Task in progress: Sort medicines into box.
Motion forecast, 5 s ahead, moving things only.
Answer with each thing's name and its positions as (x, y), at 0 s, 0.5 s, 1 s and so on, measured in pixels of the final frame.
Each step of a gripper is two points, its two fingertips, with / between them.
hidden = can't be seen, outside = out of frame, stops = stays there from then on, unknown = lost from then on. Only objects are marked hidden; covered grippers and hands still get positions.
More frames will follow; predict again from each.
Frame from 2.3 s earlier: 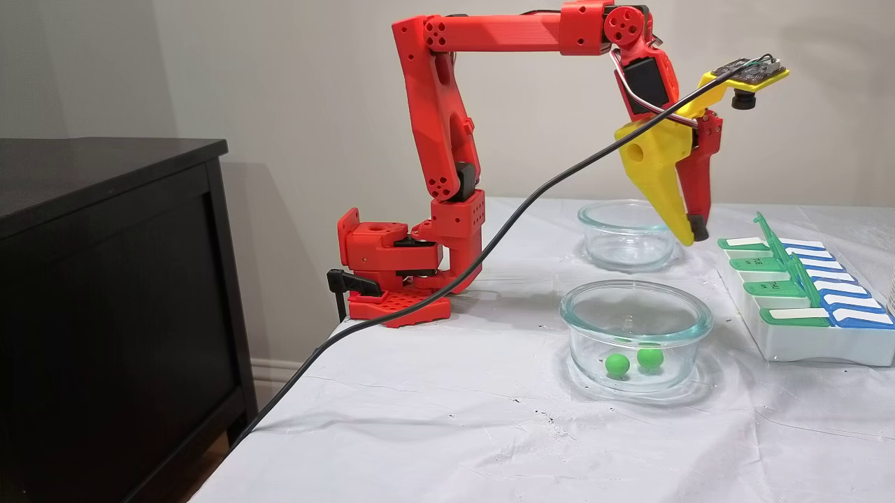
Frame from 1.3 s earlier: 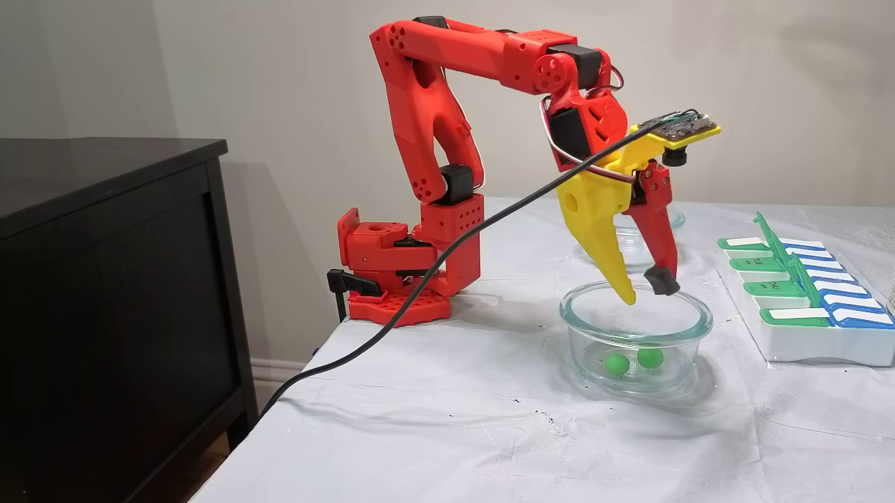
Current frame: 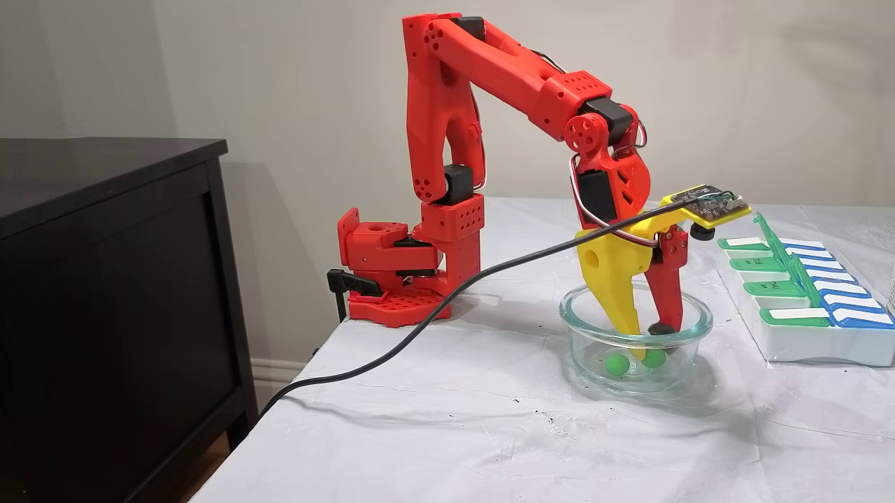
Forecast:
green ball: (653, 358) (654, 328) (654, 299) (675, 255) (717, 218) (740, 265) (755, 265) hidden hidden hidden hidden
yellow and red gripper: (639, 358)/(664, 342) (641, 332)/(665, 319) (643, 307)/(665, 296) (664, 267)/(685, 256) (709, 231)/(730, 216) (733, 278)/(752, 265) (748, 278)/(766, 264) (731, 267)/(747, 257) (706, 253)/(719, 247) (632, 277)/(649, 272) (613, 320)/(644, 314)

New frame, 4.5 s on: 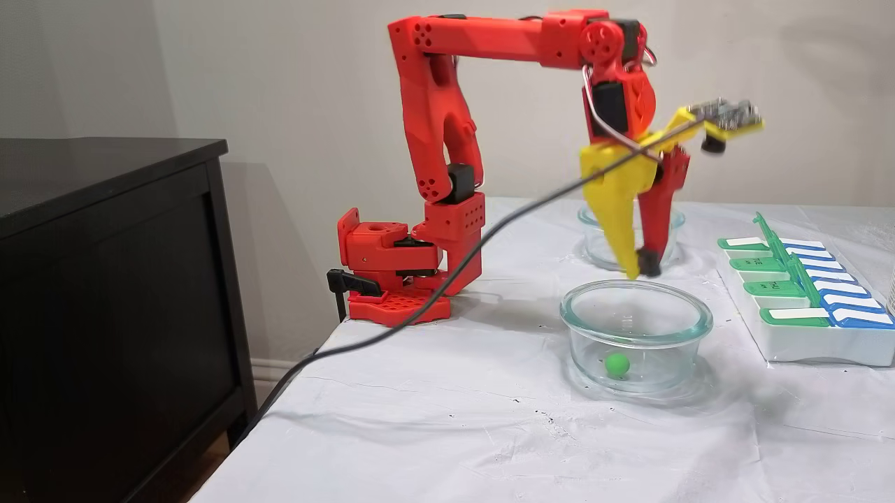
green ball: (617, 365) (617, 365) (617, 365) (618, 365) (620, 366) (624, 366) (630, 365) (632, 364) (646, 355) (692, 318) (739, 282)
yellow and red gripper: (632, 277)/(649, 272) (613, 320)/(644, 314) (608, 336)/(649, 326) (600, 346)/(643, 335) (608, 356)/(647, 344) (614, 365)/(650, 353) (615, 372)/(647, 361) (616, 374)/(642, 364) (631, 365)/(655, 356) (680, 329)/(702, 319) (729, 294)/(749, 282)

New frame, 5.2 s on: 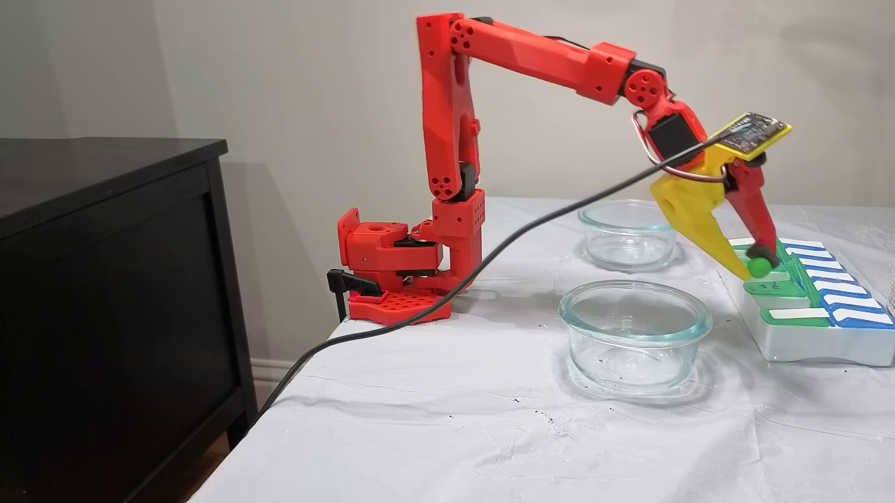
green ball: (758, 267) (783, 286) hidden hidden hidden hidden hidden hidden hidden hidden hidden
green pill box lid: (766, 233) (766, 233) (766, 233) (766, 233) (766, 233) (766, 233) (766, 233) (761, 238) (750, 248) stops
yellow and red gripper: (748, 279)/(768, 267) (771, 298)/(792, 284) (770, 297)/(795, 282) (767, 290)/(792, 276) (761, 243)/(772, 236) (775, 195)/(785, 187) (771, 200)/(780, 193) (762, 225)/(772, 218) (743, 244)/(754, 238) (730, 256)/(741, 250) (745, 254)/(755, 249)

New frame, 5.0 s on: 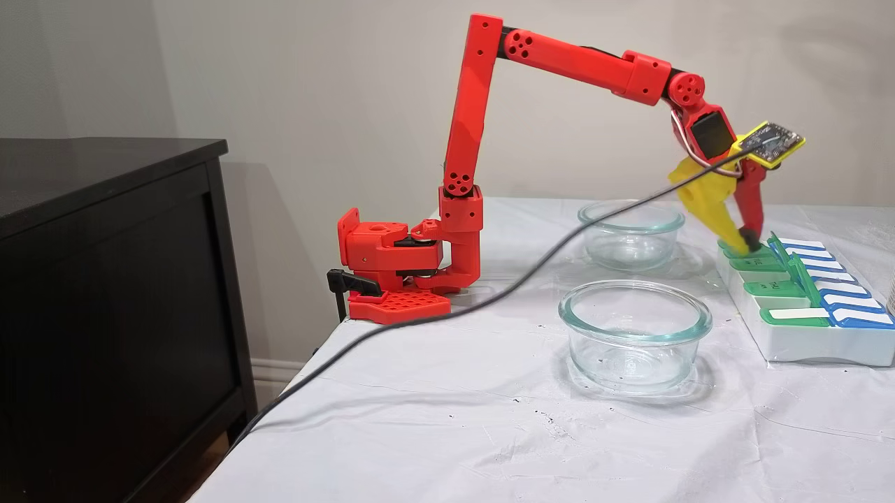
green pill box lid: (783, 254) (783, 254) (780, 256) (778, 257) (769, 267) (764, 275) stops
green pill box lid: (807, 281) (807, 281) (807, 281) (807, 281) (807, 281) (807, 281) (807, 281) (807, 281) (807, 281) (798, 286) (783, 297)
yellow and red gripper: (745, 254)/(755, 249) (790, 211)/(801, 204) (776, 236)/(787, 230) (764, 256)/(776, 250) (751, 266)/(763, 261) (747, 275)/(759, 271) (774, 256)/(786, 251) (807, 234)/(819, 227) (814, 253)/(826, 248) (799, 263)/(811, 259) (773, 288)/(786, 285)

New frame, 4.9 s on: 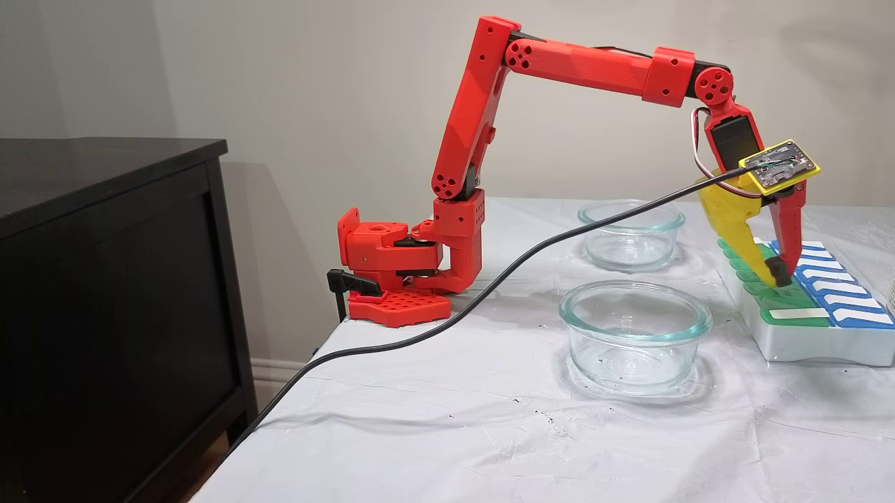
yellow and red gripper: (772, 286)/(785, 284) (777, 294)/(789, 290) (782, 303)/(794, 297) (782, 307)/(793, 299) (757, 298)/(767, 290) (729, 302)/(739, 295) (723, 217)/(733, 209) (648, 238)/(658, 232) (555, 292)/(565, 288) (552, 294)/(573, 285) (550, 296)/(582, 282)

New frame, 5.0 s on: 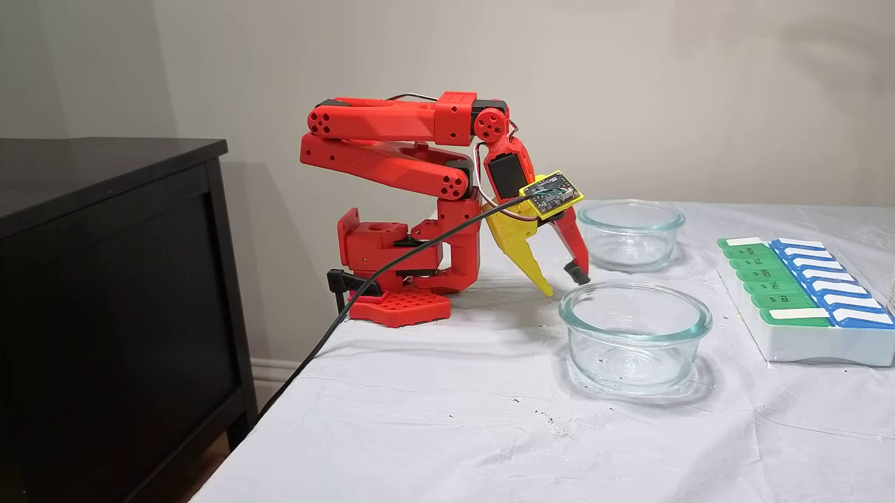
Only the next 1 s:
yellow and red gripper: (550, 296)/(582, 282) (550, 296)/(565, 291) (550, 296)/(561, 291)

